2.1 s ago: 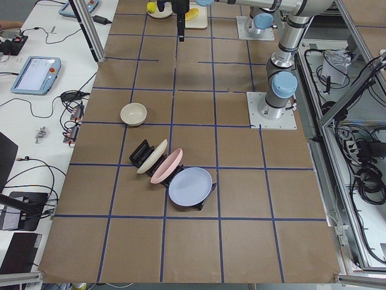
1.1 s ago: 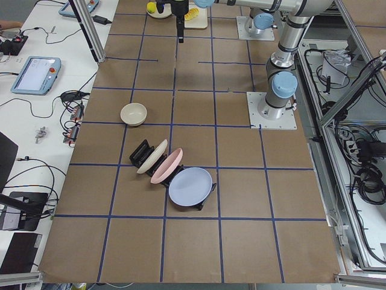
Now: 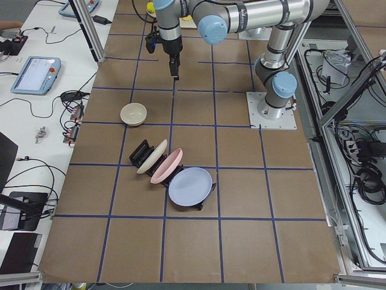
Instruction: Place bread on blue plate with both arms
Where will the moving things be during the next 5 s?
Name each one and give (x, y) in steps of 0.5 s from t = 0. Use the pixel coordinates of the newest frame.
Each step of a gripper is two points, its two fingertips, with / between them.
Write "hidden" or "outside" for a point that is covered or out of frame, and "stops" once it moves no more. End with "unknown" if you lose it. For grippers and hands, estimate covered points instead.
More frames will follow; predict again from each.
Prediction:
left gripper: (176, 80)/(176, 76) (177, 126)/(177, 121) (177, 172)/(179, 167) (177, 206)/(180, 201) (176, 220)/(179, 216) (173, 223)/(176, 218) (172, 223)/(175, 219) (172, 221)/(175, 217) stops

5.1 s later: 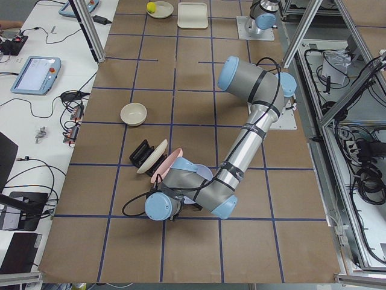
blue plate: (191, 184) (191, 184) (194, 180) (198, 174) (202, 164) (201, 130) (197, 97) (184, 67) (176, 55) (173, 57) (171, 58)
left gripper: (173, 220)/(175, 216) (174, 220)/(177, 216) (177, 216)/(179, 212) (181, 209)/(183, 205) (184, 198)/(186, 193) (183, 157)/(185, 153) (180, 117)/(181, 113) (171, 82)/(172, 79) (167, 67)/(167, 64) (165, 66)/(166, 64) (164, 68)/(164, 65)

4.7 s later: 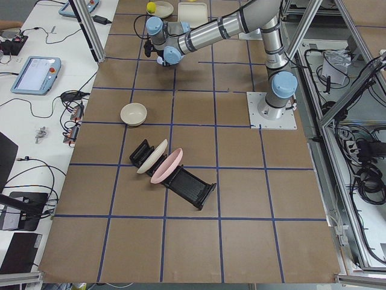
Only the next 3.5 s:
left gripper: (165, 66)/(165, 63) (163, 68)/(164, 65) (163, 67)/(163, 64) (167, 58)/(167, 55) (170, 48)/(170, 45) stops

